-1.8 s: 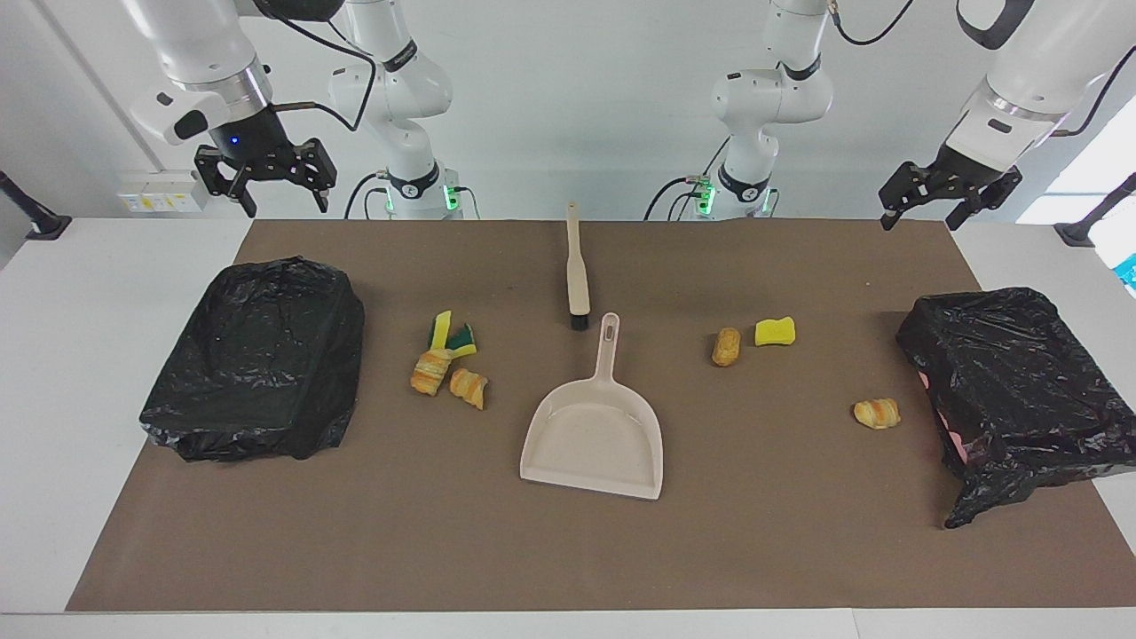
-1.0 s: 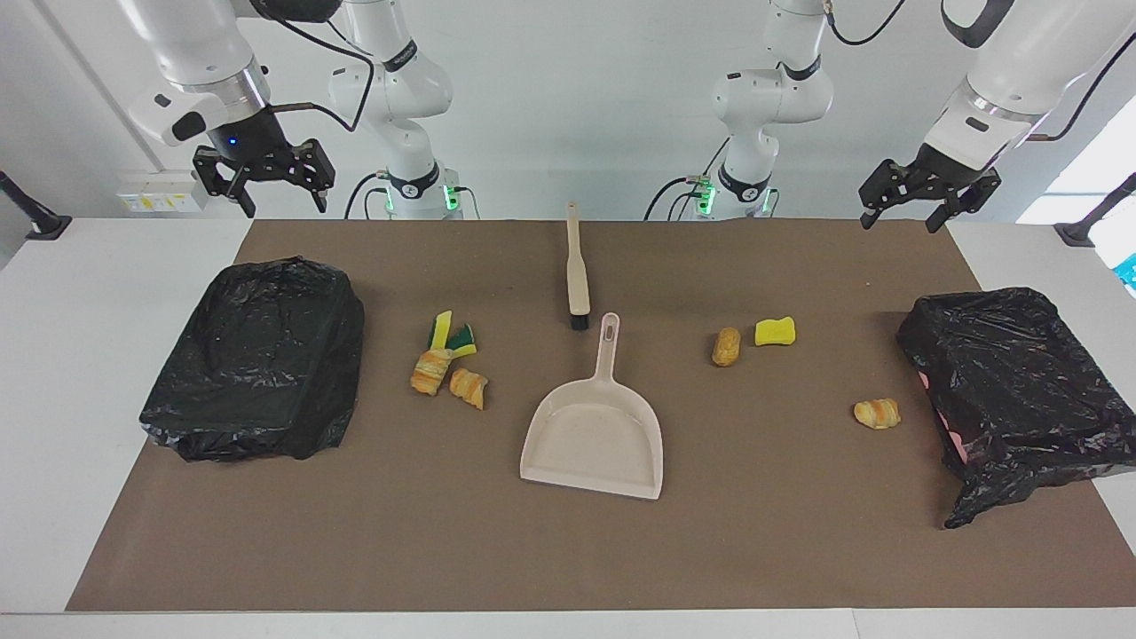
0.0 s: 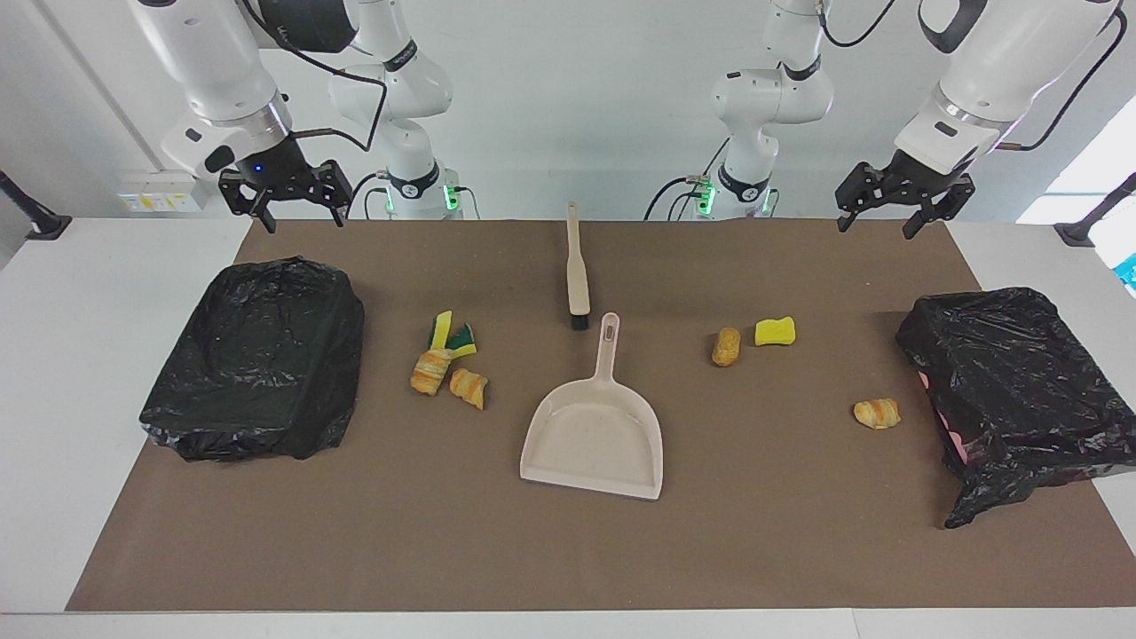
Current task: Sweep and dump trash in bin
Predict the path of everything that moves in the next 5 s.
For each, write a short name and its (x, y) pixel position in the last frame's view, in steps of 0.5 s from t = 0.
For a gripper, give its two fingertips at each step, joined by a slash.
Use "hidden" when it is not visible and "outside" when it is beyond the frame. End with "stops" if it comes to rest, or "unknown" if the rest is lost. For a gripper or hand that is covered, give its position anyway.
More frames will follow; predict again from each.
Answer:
beige hand brush: (577, 270) (577, 270) (577, 270) (577, 270) (577, 270) (577, 270) (577, 270) (579, 269) (599, 259) (624, 259) (745, 308)
left gripper: (270, 233)/(343, 225) (295, 243)/(362, 238) (295, 243)/(362, 238) (295, 243)/(362, 238) (295, 243)/(362, 238) (295, 243)/(362, 238) (295, 243)/(362, 238) (298, 243)/(365, 238) (326, 245)/(393, 240) (351, 257)/(417, 252) (467, 299)/(527, 301)
right gripper: (841, 231)/(907, 238) (795, 250)/(858, 261) (751, 271)/(812, 284) (677, 284)/(731, 296) (570, 244)/(616, 253) (561, 243)/(602, 250) (556, 242)/(591, 247) (574, 234)/(590, 236) (594, 221)/(610, 223) (618, 218)/(634, 220) (731, 263)/(748, 263)

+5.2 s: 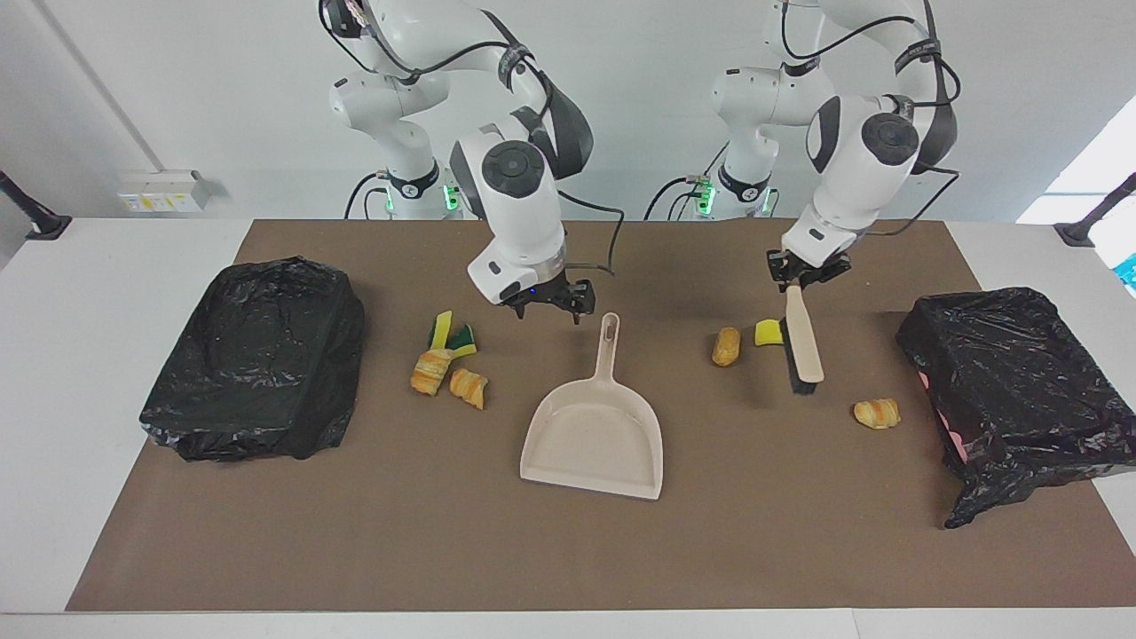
beige hand brush: (801, 332) (862, 348) (898, 380) (833, 353) (829, 336) (844, 340) (792, 328) (779, 329) (772, 333) (761, 340) (683, 319)
beige dustpan: (595, 426) (595, 426) (595, 426) (600, 423) (634, 413) (632, 382) (637, 324) (642, 317) (638, 314) stops
brown oval bread roll: (726, 346) (726, 346) (726, 346) (726, 346) (726, 346) (726, 346) (725, 346) (719, 345) (712, 346) (706, 343) (656, 313)
yellow sponge piece: (774, 330) (774, 330) (774, 330) (774, 330) (774, 330) (774, 330) (758, 331) (745, 330) (737, 330) (732, 327) (691, 297)
small croissant: (875, 414) (875, 414) (868, 410) (802, 383) (769, 371) (769, 371) (765, 371) (752, 373) (738, 375) (730, 372) (650, 347)
left gripper: (520, 318)/(577, 323) (552, 339)/(608, 345) (585, 353)/(635, 358) (594, 353)/(619, 356) (593, 342)/(611, 340) (569, 326)/(583, 319) (561, 298)/(571, 285) (570, 292)/(580, 278) stops
right gripper: (783, 286)/(801, 286) (842, 306)/(860, 306) (879, 339)/(896, 340) (825, 315)/(842, 319) (821, 295)/(839, 298) (827, 300)/(845, 300) (771, 293)/(788, 292) (761, 295)/(778, 294) (758, 298)/(775, 298) (748, 304)/(766, 305) (677, 280)/(695, 284)

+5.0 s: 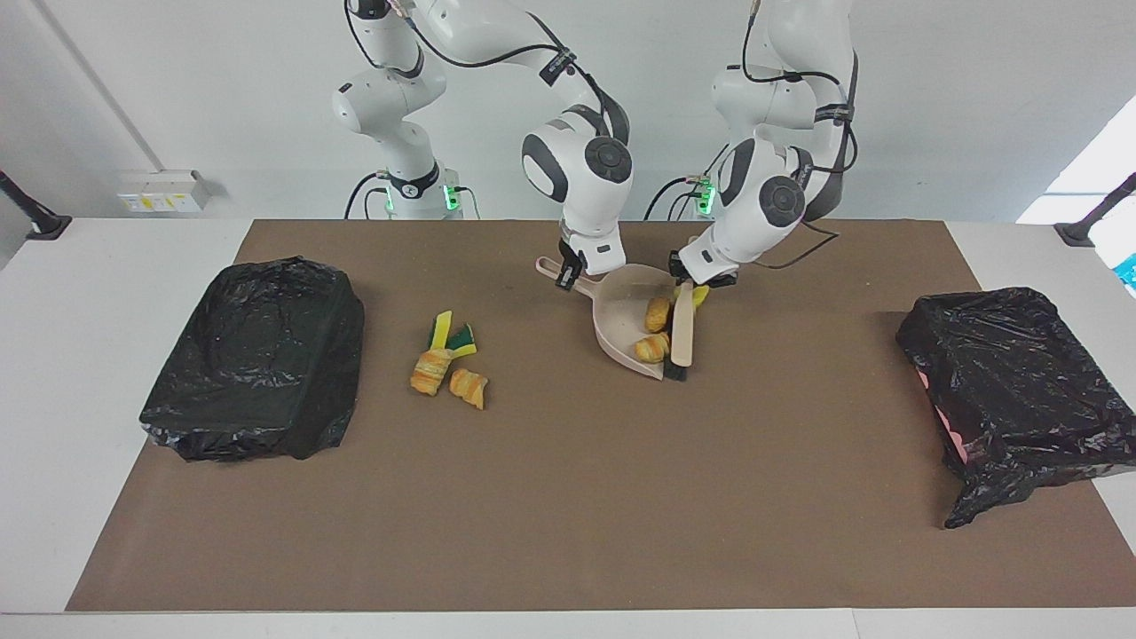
beige hand brush: (682, 319) (694, 316) (725, 309) (715, 298) (676, 296) (663, 303) (686, 311) (705, 317) (705, 319) (655, 294) (627, 279)
beige dustpan: (632, 312) (632, 312) (630, 312) (628, 312) (628, 312) (628, 312) (628, 312) (624, 314) (547, 314) (391, 301) (264, 290)
brown oval bread roll: (659, 314) (630, 306) (612, 302) (611, 302) (611, 302) (611, 302) (611, 302) (606, 302) (528, 297) (375, 283) (248, 272)
yellow sponge piece: (690, 296) (698, 303) (702, 307) (690, 306) (659, 306) (639, 308) (651, 315) (652, 319) (573, 321) (417, 302) (291, 288)
small croissant: (651, 348) (636, 341) (627, 336) (627, 335) (627, 335) (627, 335) (625, 335) (620, 338) (532, 340) (374, 330) (246, 318)
left gripper: (563, 288)/(573, 273) (563, 288)/(573, 273) (562, 290)/(572, 276) (561, 293)/(572, 279) (561, 293)/(572, 279) (561, 293)/(572, 279) (561, 293)/(572, 279) (557, 294)/(567, 280) (468, 279)/(482, 266) (302, 259)/(317, 247) (165, 247)/(180, 234)
right gripper: (676, 280)/(694, 284) (685, 277)/(703, 281) (710, 273)/(727, 273) (696, 263)/(714, 260) (659, 261)/(677, 260) (647, 266)/(665, 266) (667, 277)/(685, 275) (686, 283)/(704, 281) (684, 287)/(702, 285) (637, 263)/(654, 261) (611, 249)/(627, 247)

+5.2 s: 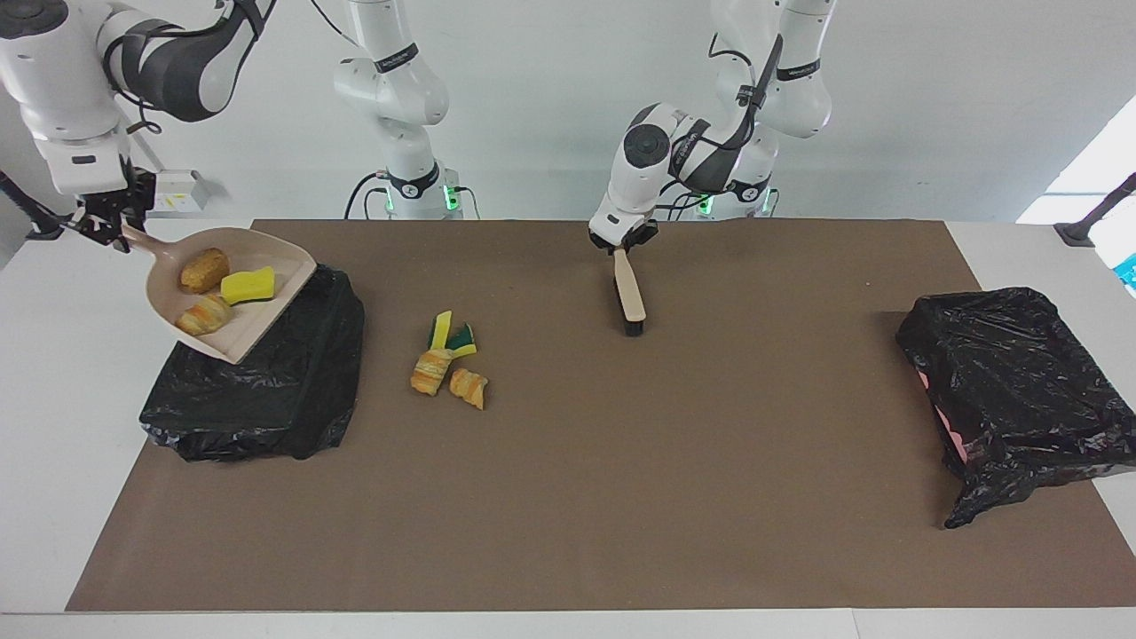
beige dustpan: (222, 288) (187, 305) (185, 305) (185, 300) (199, 257) (290, 275) (377, 311) (467, 337) (583, 390) (635, 425) (635, 431)
brown oval bread roll: (204, 270) (171, 287) (218, 298) (292, 314) (293, 316) hidden (293, 316) stops
yellow sponge piece: (249, 286) (217, 300) (234, 306) (264, 321) (263, 323) hidden (263, 323) stops
small croissant: (204, 314) (178, 332) (223, 339) (292, 348) stops
left gripper: (119, 245)/(133, 231) (78, 268)/(91, 254) (83, 275)/(93, 259) (99, 275)/(108, 259) (109, 211)/(121, 195) (205, 213)/(219, 200) (331, 228)/(349, 224) (439, 258)/(458, 256) (566, 311)/(585, 311) (622, 348)/(640, 348) (622, 357)/(642, 357)
right gripper: (611, 249)/(627, 247) (618, 270)/(665, 268) (720, 278)/(773, 277) (859, 263)/(919, 263) (873, 261)/(935, 261) stops

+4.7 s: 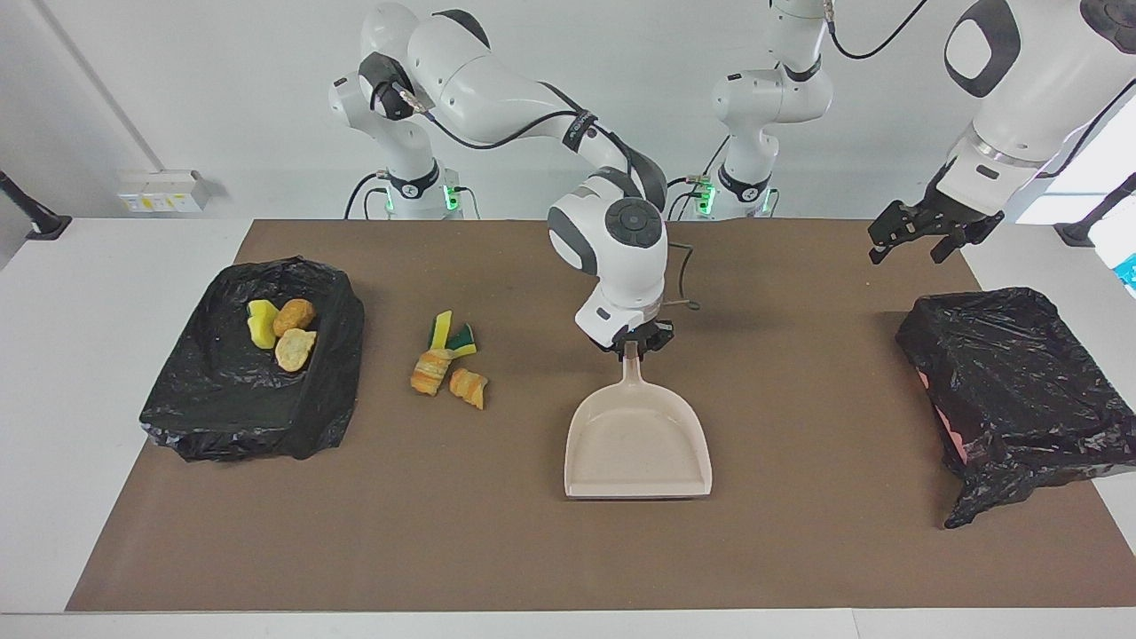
beige hand brush: (623, 277) (623, 277) (623, 277) (623, 277) (623, 277) (623, 277) (623, 277) (622, 276) (603, 269) (535, 258) (448, 277)
left gripper: (623, 357)/(641, 357) (621, 357)/(643, 357) (597, 296)/(643, 295) (582, 257)/(643, 255) (589, 246)/(640, 242) (596, 238)/(638, 231) (600, 240)/(632, 233) (606, 240)/(622, 235) (589, 228)/(605, 225) (527, 212)/(543, 210) (445, 227)/(461, 226)
right gripper: (875, 263)/(937, 263) (875, 263)/(937, 263) (872, 262)/(934, 262) (868, 261)/(931, 262) (765, 317)/(824, 321) (666, 365)/(723, 372) (603, 343)/(659, 352) (599, 345)/(651, 353) (606, 349)/(648, 354) (625, 352)/(643, 354) (649, 347)/(667, 350)

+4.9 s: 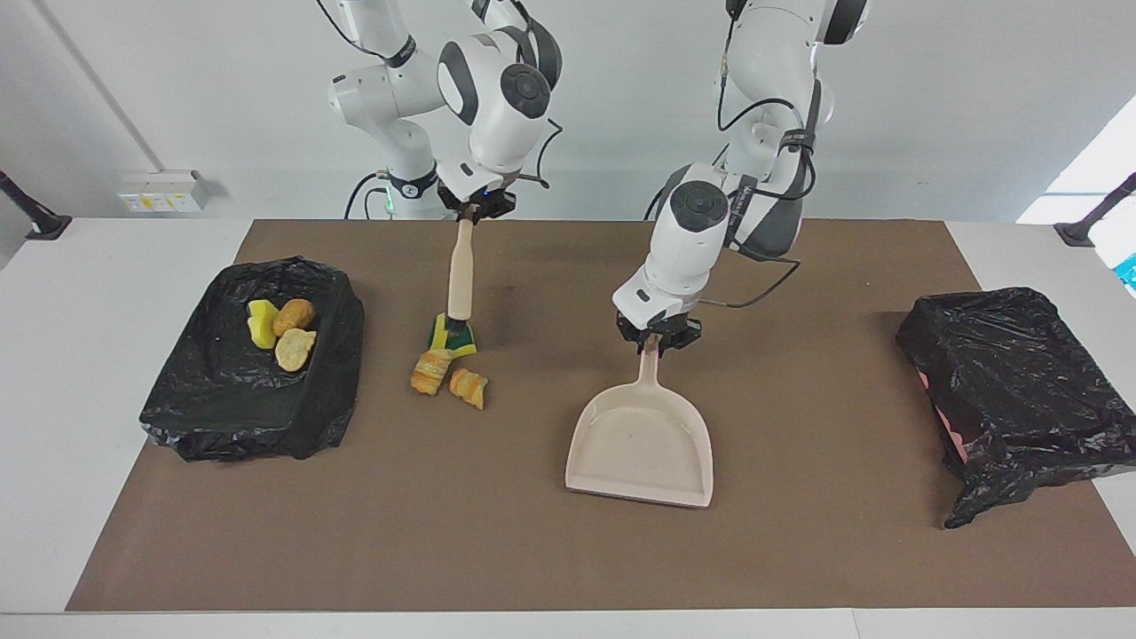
beige hand brush: (461, 270) (405, 302) (403, 321) (462, 311) (508, 294) (553, 277) (525, 279) (460, 367) (505, 360) (557, 323) (540, 302)
beige dustpan: (641, 435) (636, 421) (627, 373) (607, 343) (604, 335) (600, 327) (600, 327) (600, 332) (600, 334) (598, 335) (614, 346)
yellow-green sponge piece: (440, 330) (440, 330) (440, 330) (482, 337) (531, 329) (579, 320) (571, 323) (558, 332) (574, 318) (599, 308) (611, 317)
yellow-green sponge piece: (461, 341) (461, 341) (461, 341) (530, 339) (563, 349) (596, 358) (596, 359) (602, 364) (603, 366) (612, 362) (630, 374)
striped croissant: (431, 371) (431, 371) (431, 371) (484, 367) (506, 371) (528, 374) (529, 375) (529, 375) (558, 349) (590, 326) (599, 338)
small croissant: (469, 387) (469, 387) (469, 387) (493, 397) (497, 400) (500, 403) (501, 403) (501, 403) (543, 376) (591, 349) (592, 368)
left gripper: (460, 220)/(476, 218) (400, 250)/(416, 248) (394, 275)/(410, 273) (453, 268)/(469, 266) (496, 250)/(512, 247) (539, 231)/(555, 228) (506, 231)/(522, 228) (435, 322)/(451, 315) (477, 324)/(493, 317) (528, 286)/(543, 279) (517, 259)/(532, 253)
right gripper: (643, 350)/(660, 351) (671, 339)/(688, 346) (697, 323)/(710, 334) (680, 300)/(689, 315) (675, 295)/(684, 309) (671, 289)/(680, 304) (671, 289)/(680, 304) (670, 289)/(678, 304) (669, 289)/(678, 304) (669, 296)/(678, 310) (688, 304)/(697, 318)

